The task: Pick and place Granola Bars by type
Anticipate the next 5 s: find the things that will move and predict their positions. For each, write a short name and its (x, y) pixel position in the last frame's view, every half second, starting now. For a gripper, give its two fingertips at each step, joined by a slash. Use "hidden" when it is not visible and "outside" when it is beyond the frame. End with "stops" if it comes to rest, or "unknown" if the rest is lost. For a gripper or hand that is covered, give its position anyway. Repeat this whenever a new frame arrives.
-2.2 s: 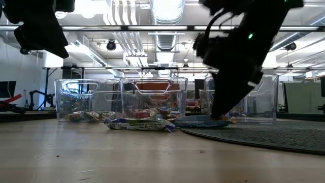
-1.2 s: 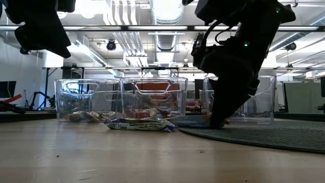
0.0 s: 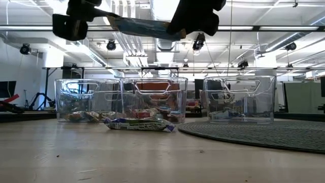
blue granola bar with orange ends: (147, 28) (148, 27) (148, 27) (147, 29) (147, 29) (148, 29) (142, 30) (127, 34) (99, 49) (91, 98) (87, 111)
robot's left gripper: (118, 14)/outside (116, 34)/(121, 19) (123, 29)/(127, 14) (133, 31)/(138, 15) (135, 33)/(140, 17) (137, 32)/(140, 21) (135, 38)/(137, 31) (123, 30)/(125, 25) (95, 37)/(97, 37) (97, 59)/(101, 62) (103, 45)/(109, 45)
robot's right gripper: (170, 34)/(171, 38) (171, 34)/(173, 38) (171, 34)/(172, 38) (170, 36)/(172, 39) (170, 36)/(172, 40) (170, 36)/(172, 40) (170, 35)/(173, 40) (188, 39)/(195, 43) (192, 39)/(199, 42) (193, 40)/(200, 44) (197, 45)/(204, 47)

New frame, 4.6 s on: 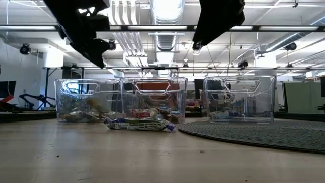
robot's left gripper: (97, 59)/(102, 63) (104, 42)/(110, 40) (98, 39)/(103, 34) (93, 28)/(98, 19) (96, 25)/(101, 14) (93, 16)/(97, 2) (92, 15)/(96, 2) (92, 16)/(96, 3) (94, 16)/(99, 4) stops
robot's right gripper: (195, 41)/(202, 44) (197, 46)/(204, 48) (198, 46)/(205, 49) (188, 49)/(196, 57) (174, 65)/(183, 76) (160, 106)/(170, 111) (150, 105)/(161, 107) (153, 123)/(163, 120) (150, 129)/(160, 125) (151, 137)/(161, 133) (153, 134)/(157, 132)

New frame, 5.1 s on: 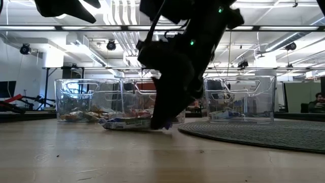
green and purple granola bar: (135, 124) (175, 107) (215, 90) (229, 101) (228, 114) stops
robot's left gripper: (94, 18)/(98, 6) (94, 18)/(98, 6) (94, 18)/(98, 6) (93, 18)/(97, 6) (93, 18)/(97, 6) (88, 22)/(90, 10) (26, 77)/outside outside outside (4, 131)/outside (16, 104)/outside
robot's right gripper: (154, 129)/(157, 129) (162, 47)/(166, 49) (222, 58)/(226, 58) (228, 97)/(234, 97) (201, 69)/(214, 72) (176, 51)/(186, 60) (177, 53)/(186, 64) (177, 54)/(187, 65) (179, 57)/(189, 66) (187, 67)/(196, 74) (190, 72)/(199, 78)

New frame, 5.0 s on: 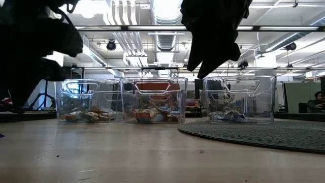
teal and purple granola bar: (1, 135) (1, 135) (7, 130) (16, 126) (22, 126) (19, 125) (45, 107) (120, 66) (190, 40) (219, 80) (239, 114)
robot's left gripper: (16, 104)/outside outside outside (32, 122)/(20, 129) (34, 108)/(22, 112) (34, 115)/(18, 120) (13, 130)/outside (78, 96)/(76, 96) (193, 32)/(194, 29) (217, 74)/(219, 71) (192, 29)/(196, 23)
robot's right gripper: (190, 72)/(199, 78) (190, 72)/(199, 79) (190, 72)/(199, 79) (190, 73)/(199, 79) (191, 74)/(200, 80) (191, 74)/(200, 81) (192, 75)/(201, 81) (189, 48)/(200, 54) (230, 31)/(240, 33) (250, 28)/(261, 32) (250, 36)/(257, 40)

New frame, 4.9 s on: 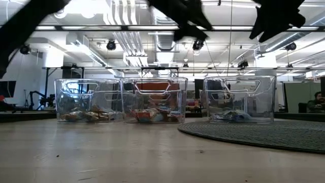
robot's left gripper: (207, 37)/(211, 31) (147, 23)/(148, 14) (100, 6)/outside (88, 54)/(83, 43) (81, 43)/(75, 32) (76, 34)/(67, 22) (75, 43)/(67, 32) (71, 41)/(63, 29) (80, 48)/(73, 44) (80, 47)/(74, 42) (80, 47)/(74, 41)
robot's right gripper: (251, 39)/(260, 41) (253, 36)/(257, 45) (270, 2)/(265, 18) (262, 59)/(260, 70) (262, 48)/(258, 61) (259, 29)/(253, 44) (258, 32)/(252, 47) (256, 44)/(252, 58) stops

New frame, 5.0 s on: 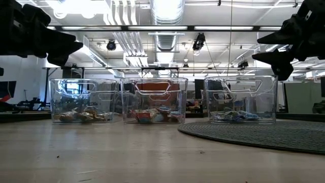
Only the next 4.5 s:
robot's right gripper: (256, 44)/(252, 58) (264, 33)/(255, 47) (274, 33)/(259, 40) stops

